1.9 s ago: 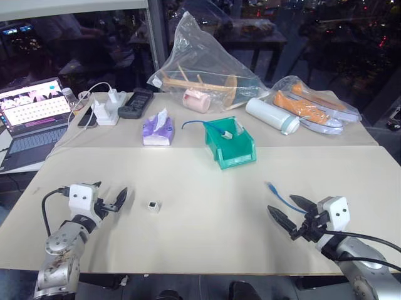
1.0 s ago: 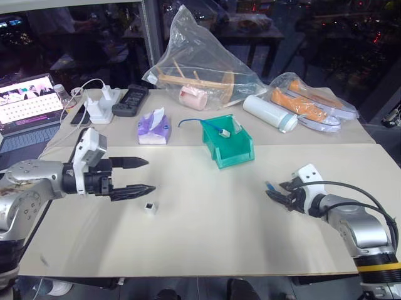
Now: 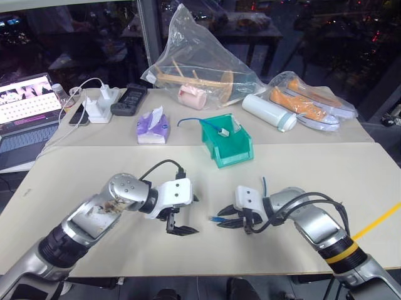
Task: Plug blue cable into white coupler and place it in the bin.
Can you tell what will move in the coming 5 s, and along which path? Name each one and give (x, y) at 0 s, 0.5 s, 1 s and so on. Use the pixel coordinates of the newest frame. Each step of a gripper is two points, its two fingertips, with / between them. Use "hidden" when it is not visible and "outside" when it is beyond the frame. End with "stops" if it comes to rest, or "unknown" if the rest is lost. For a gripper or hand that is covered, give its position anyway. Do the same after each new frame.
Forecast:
blue network cable: (251, 208) (254, 209) (254, 209) (254, 209) (252, 188) (252, 184) (253, 184) (253, 178) (248, 178) (242, 177) (239, 178)
left gripper: (199, 201)/(199, 232) (203, 204)/(206, 233) (212, 206)/(214, 228) (215, 213)/(217, 220) (217, 197)/(218, 202) (220, 192)/(222, 197) (221, 193)/(224, 198) (208, 188)/(213, 195) (173, 173)/(183, 186) (133, 172)/(150, 187) (139, 208)/(164, 215)
right gripper: (217, 225)/(217, 214) (227, 219)/(231, 201) (245, 233)/(252, 216) (252, 245)/(261, 229) (241, 219)/(242, 213) (231, 199)/(227, 189) (231, 196)/(228, 184) (231, 192)/(230, 186) (229, 190)/(227, 184) (224, 187)/(222, 182) (222, 188)/(221, 183)

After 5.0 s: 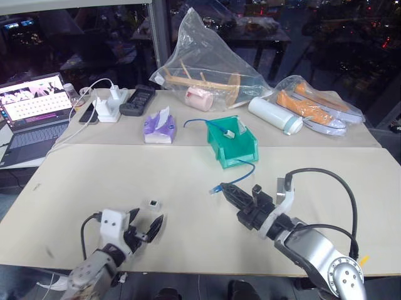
blue network cable: (239, 178) (247, 178) (253, 167) (246, 179) (247, 179) (249, 179) (249, 177) (251, 174) stops
white coupler: (152, 207) (153, 206) (198, 206) (218, 203) (219, 205) (222, 206) (225, 206) (229, 206) stops
left gripper: (139, 208)/(164, 215) (148, 202)/(162, 203) (199, 203)/(207, 211) (220, 201)/(227, 209) (221, 203)/(227, 212) (223, 204)/(230, 213) (226, 204)/(233, 214) (229, 204)/(237, 213) stops
right gripper: (222, 188)/(221, 183) (230, 189)/(228, 184) (232, 182)/(231, 176) (227, 199)/(226, 194) (226, 197)/(225, 192) (229, 199)/(228, 194) (232, 200)/(231, 195) (236, 199)/(235, 194) stops

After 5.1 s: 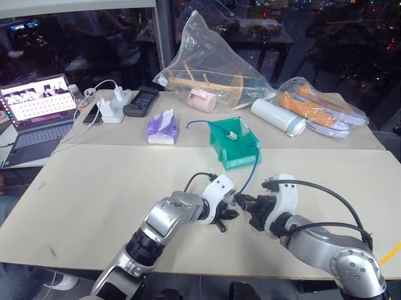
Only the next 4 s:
blue network cable: (251, 173) (247, 172) (247, 174) (247, 175) (248, 176) (245, 179) (268, 126) (237, 115) (237, 124)
white coupler: (232, 206) (230, 206) (231, 207) (232, 208) (233, 209) (230, 212) (246, 157) (234, 144) (241, 148)
left gripper: (232, 204)/(239, 214) (230, 204)/(237, 214) (231, 205)/(239, 215) (232, 206)/(240, 216) (233, 207)/(241, 216) (234, 202)/(244, 219) (194, 199)/(204, 221) (174, 166)/(190, 182) (175, 157)/(192, 173)
right gripper: (236, 199)/(234, 194) (233, 198)/(232, 193) (234, 200)/(233, 195) (235, 203)/(234, 198) (236, 204)/(235, 199) (233, 205)/(232, 200) (253, 150)/(252, 145) (231, 134)/(229, 129) (254, 142)/(273, 130)

